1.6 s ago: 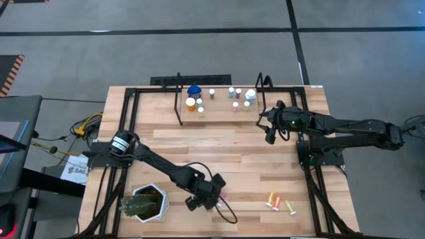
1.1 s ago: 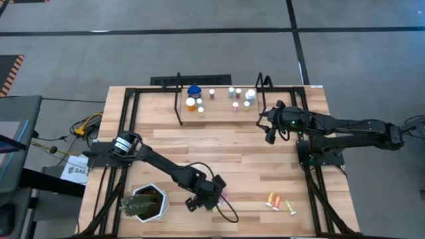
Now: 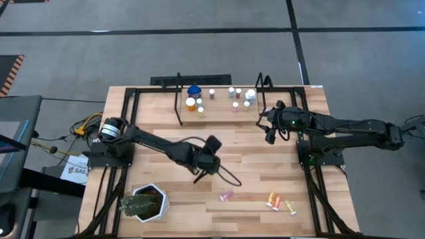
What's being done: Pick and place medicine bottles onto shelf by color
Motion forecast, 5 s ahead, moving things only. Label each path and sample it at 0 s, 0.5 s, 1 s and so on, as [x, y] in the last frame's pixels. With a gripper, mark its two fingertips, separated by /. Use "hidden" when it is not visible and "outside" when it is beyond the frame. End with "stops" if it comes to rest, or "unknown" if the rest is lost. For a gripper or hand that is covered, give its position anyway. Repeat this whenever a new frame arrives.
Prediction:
yellow-green medicine bottle: hidden hidden hidden [242, 131] [244, 134] [244, 137] [250, 128] [257, 127] [256, 135] [252, 138] [247, 138]
robot's left gripper: [213, 150]/[210, 154] [217, 125]/[215, 128] [231, 120]/[228, 122] [242, 131]/[238, 133] [245, 129]/[242, 130] [245, 129]/[242, 130] [246, 123]/[242, 129] [244, 129]/[244, 141] [245, 135]/[245, 147] [247, 133]/[247, 145] [246, 136]/[247, 143]
robot's right gripper: [255, 125]/[259, 114] [252, 114]/[258, 108] [249, 129]/[251, 125] [246, 141]/[247, 135] [241, 144]/[242, 137] [241, 142]/[242, 140] [243, 137]/[244, 135] [259, 127]/[259, 123] [255, 141]/[255, 136] [245, 142]/[245, 137] [245, 142]/[245, 137]

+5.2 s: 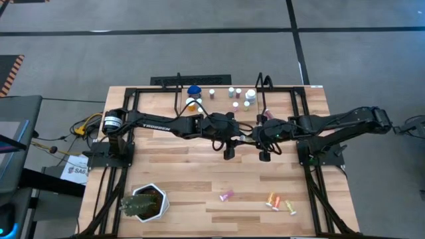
robot's left gripper: [247, 137]/[247, 142] [246, 136]/[246, 140] [224, 113]/[225, 117] [206, 101]/[208, 104] [209, 104]/[210, 107] [206, 104]/[208, 107] [206, 105]/[207, 108] [208, 108]/[209, 111] [208, 107]/[209, 111] [212, 101]/[213, 109] [214, 99]/[216, 107]
robot's right gripper: [246, 144]/[246, 139] [255, 146]/[255, 135] [266, 138]/[266, 127] [261, 139]/[261, 128] [261, 143]/[262, 133] [260, 144]/[261, 135] [260, 129]/[265, 121] [258, 131]/[264, 123] [258, 134]/[263, 127] [263, 159]/[263, 150] [261, 147]/[262, 138]

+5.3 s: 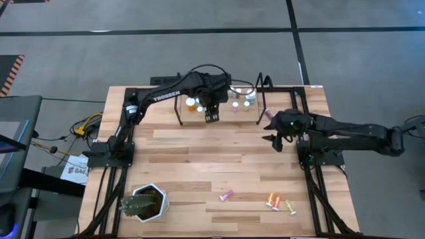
robot's left gripper: [213, 105]/[214, 113] [211, 118]/[212, 126] [207, 124]/[207, 133] [197, 125]/[199, 133] [196, 133]/[200, 140] [200, 139]/[203, 146] [199, 139]/[202, 147] [196, 139]/[199, 146] stops
robot's right gripper: [262, 138]/[264, 129] [260, 136]/[263, 127] [254, 133]/[256, 124] [264, 122]/[269, 114] [273, 112]/[281, 107] [278, 112]/[287, 108] [276, 111]/[285, 110] [274, 114]/[282, 111] [267, 118]/[275, 115] [268, 119]/[274, 117] [273, 119]/[277, 118]

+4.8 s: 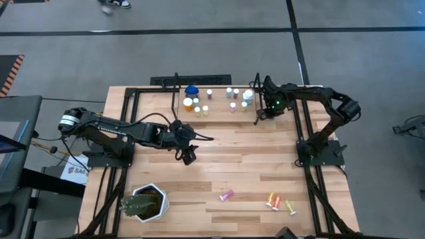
dark magenta medicine bottle: hidden hidden hidden hidden [241, 95] [225, 118] [224, 124] [224, 130] [223, 136] [222, 143] [220, 150]
robot's left gripper: [194, 139]/[198, 146] [194, 137]/[198, 145] [205, 128]/[208, 136] [220, 113]/[223, 123] [225, 114]/[228, 124] [227, 121]/[228, 131] [228, 125]/[228, 133] [228, 128]/[228, 132] [227, 130]/[228, 134] [217, 152]/[217, 156] [215, 161]/[214, 165]
robot's right gripper: [269, 119]/[274, 118] [280, 112]/[284, 111] [281, 94]/[285, 95] [267, 80]/[270, 79] [232, 101]/[233, 96] [222, 125]/[222, 119] [222, 129]/[222, 123] [222, 132]/[222, 126] [229, 136]/[229, 124] [233, 148]/[233, 137] [221, 161]/[220, 149]

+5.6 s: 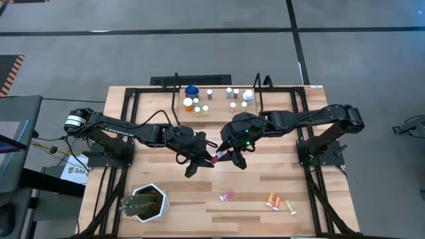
dark magenta medicine bottle: [216, 158] [219, 150] [221, 142] [224, 133] hidden hidden hidden hidden hidden [218, 101] [218, 101]
robot's left gripper: [215, 161]/[214, 165] [217, 160]/[216, 164] [217, 159]/[216, 162] [215, 153]/[215, 161] [202, 162]/[202, 171] [193, 163]/[195, 172] [191, 161]/[193, 170] [191, 160]/[193, 169] [191, 160]/[193, 169] [193, 159]/[195, 168] [194, 156]/[196, 166]
robot's right gripper: [218, 162]/[217, 153] [219, 161]/[218, 154] [218, 160]/[218, 155] [224, 138]/[224, 134] [225, 111]/[227, 108] [218, 102]/[221, 99] [217, 102]/[220, 99] [217, 103]/[220, 100] [215, 102]/[221, 96] [233, 117]/[238, 110] [262, 147]/[266, 139]

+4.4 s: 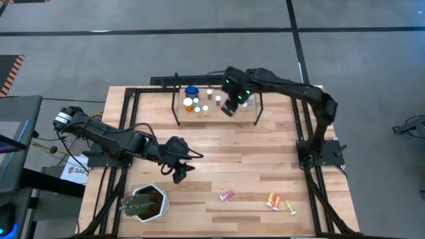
robot's left gripper: [192, 159]/[195, 168] [194, 156]/[196, 165] [194, 158]/[195, 167] [188, 164]/[189, 173] [183, 174]/[184, 184] [181, 176]/[182, 186] [181, 176]/[182, 186] [180, 177]/[182, 186] [179, 178]/[182, 187] [179, 178]/[182, 187] [180, 176]/[184, 183]
robot's right gripper: [226, 108]/[232, 102] [255, 143]/[259, 135] [276, 170]/[274, 162] [237, 186]/[235, 180] [233, 203]/[230, 195] [231, 203]/[228, 194] [225, 187]/[223, 180] [218, 183]/[221, 176] [219, 192]/[222, 187] [230, 196]/[224, 194] [225, 187]/[219, 188]

